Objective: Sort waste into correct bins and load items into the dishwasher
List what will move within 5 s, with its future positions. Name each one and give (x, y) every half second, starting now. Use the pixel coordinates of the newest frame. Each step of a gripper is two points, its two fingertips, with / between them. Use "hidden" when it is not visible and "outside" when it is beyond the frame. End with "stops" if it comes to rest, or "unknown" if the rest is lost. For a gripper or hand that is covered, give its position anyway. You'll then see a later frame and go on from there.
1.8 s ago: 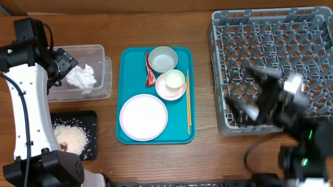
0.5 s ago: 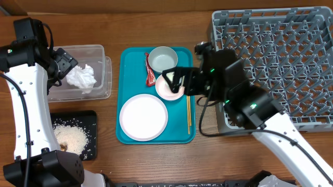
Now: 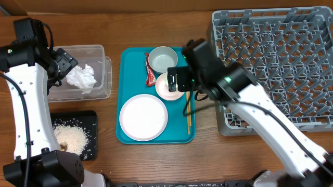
robot's left gripper: (48, 88)/(69, 67) (48, 88)/(69, 67) (48, 88)/(69, 67) (48, 88)/(69, 67) (48, 88)/(69, 67) (48, 88)/(69, 67) (48, 88)/(69, 67) (65, 85)/(84, 62) (125, 67)/(151, 59) (134, 71)/(152, 66) (139, 80)/(153, 78)
robot's right gripper: (169, 79)/(197, 76) (155, 79)/(180, 75) (147, 82)/(167, 79) (130, 81)/(154, 76) (157, 64)/(183, 63) (227, 51)/(254, 62) (247, 49)/(275, 61) stops

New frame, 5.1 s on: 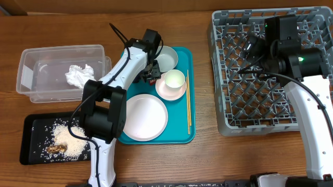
red snack wrapper: (150, 72) (149, 72) hidden hidden hidden (74, 78) stops
robot's left gripper: (140, 79)/(154, 77) (147, 78)/(147, 78) (143, 70)/(143, 70) (100, 58)/(100, 58) (67, 74)/(84, 54) (47, 66)/(66, 42) (27, 81)/(49, 55) (29, 81)/(51, 55) (34, 79)/(55, 54) stops
robot's right gripper: (247, 49)/(275, 61) (247, 49)/(275, 61) (247, 49)/(275, 61) (247, 49)/(275, 61) (247, 49)/(275, 61) (247, 49)/(275, 61) (247, 49)/(275, 61) (227, 49)/(252, 61) (179, 80)/(203, 84) (152, 105)/(177, 106) (155, 112)/(179, 116)

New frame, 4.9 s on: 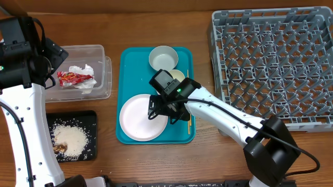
large pink plate: (144, 117) (144, 117) (144, 117) (144, 117) (144, 117) (144, 117) (143, 119) (141, 120) (153, 98) (194, 65) (246, 35)
robot's right gripper: (153, 112)/(178, 115) (157, 116)/(178, 121) (156, 120)/(172, 123) (160, 123)/(173, 126) (161, 125)/(172, 127) (161, 127)/(170, 130) (166, 129)/(166, 129) (166, 128)/(167, 128) (169, 111)/(169, 111) (241, 62)/(241, 63) (279, 36)/(281, 37)

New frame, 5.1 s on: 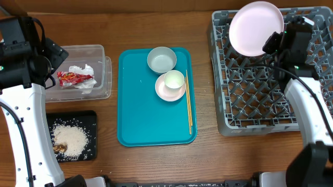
large pink plate: (257, 29) (254, 31) (252, 33) (246, 34) stops
robot's right gripper: (280, 37)/(281, 37) (290, 32)/(291, 32) (279, 31)/(280, 31) (262, 27)/(278, 27) (240, 32)/(261, 36) (202, 55)/(216, 56) (169, 88)/(182, 86) (169, 78)/(184, 75) (156, 73)/(173, 69) (161, 82)/(173, 80) (162, 84)/(169, 83)

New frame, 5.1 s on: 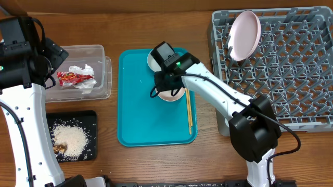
white cup: (174, 81) (174, 80) (174, 78) (208, 55) (245, 54) (283, 54) (276, 63) (269, 72) (271, 74) (274, 75) (275, 83)
robot's right gripper: (161, 85)/(168, 84) (163, 86)/(164, 85) (165, 78)/(165, 78) (221, 38)/(221, 38) (304, 26)/(304, 26) (291, 47)/(291, 47) (283, 63)/(283, 63) (278, 69)/(278, 69) (281, 70)/(281, 71) (289, 75)/(289, 77) (301, 81)/(302, 83)

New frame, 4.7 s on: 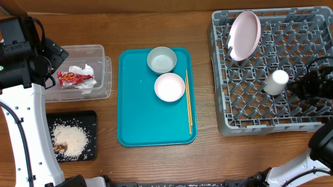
robot's right gripper: (287, 86)/(288, 88) (307, 74)/(309, 77) (284, 71)/(287, 73) (285, 79)/(285, 79) (282, 73)/(283, 74) (272, 41)/(276, 44) (259, 41)/(262, 44) (256, 45)/(259, 47) (252, 29)/(266, 40) (179, 56)/(200, 58) (153, 83)/(172, 81)

